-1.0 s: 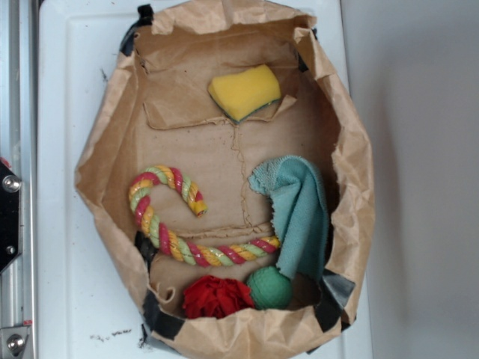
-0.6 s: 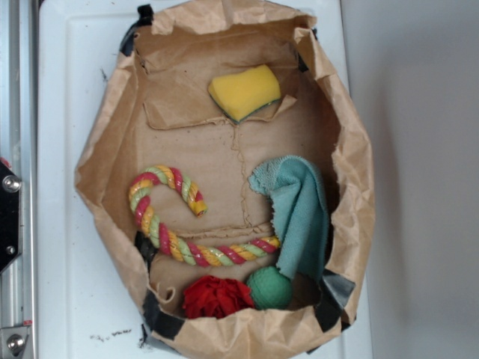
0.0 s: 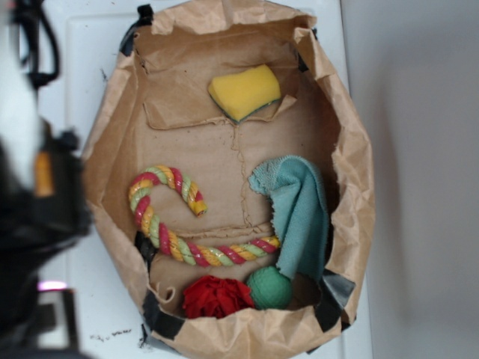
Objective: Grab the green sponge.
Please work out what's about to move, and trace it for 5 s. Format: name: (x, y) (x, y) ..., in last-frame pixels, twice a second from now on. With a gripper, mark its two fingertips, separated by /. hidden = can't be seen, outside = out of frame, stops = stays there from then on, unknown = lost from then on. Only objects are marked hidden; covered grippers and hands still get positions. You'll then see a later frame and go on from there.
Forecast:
black robot gripper: outside (127, 165)/(201, 146) (156, 136)/(226, 118) (173, 114)/(242, 96) (190, 93)/(259, 75) (206, 85)/(273, 75) (229, 84)/(290, 77) (253, 84)/(309, 79) (263, 82)/(316, 79) (261, 84)/(313, 79) (222, 79)/(284, 72)

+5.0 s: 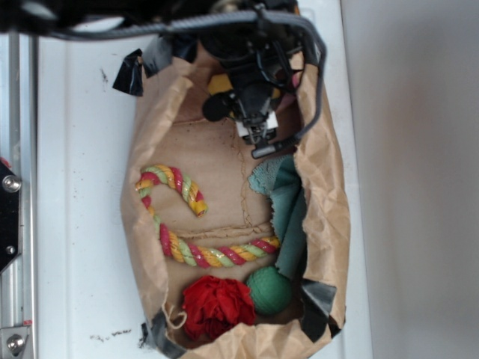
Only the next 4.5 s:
yellow and green sponge: (244, 93) (244, 93) (244, 93) (249, 87) (253, 80) (251, 84) (255, 91) (238, 86) (210, 77) (187, 69)
black robot gripper: (222, 79)/(284, 72) (200, 92)/(259, 83) (179, 105)/(235, 95) (199, 104)/(252, 92) (219, 94)/(275, 79) (230, 92)/(283, 79) (239, 98)/(281, 87) (222, 93)/(260, 83) (189, 85)/(235, 74) (163, 78)/(214, 67)

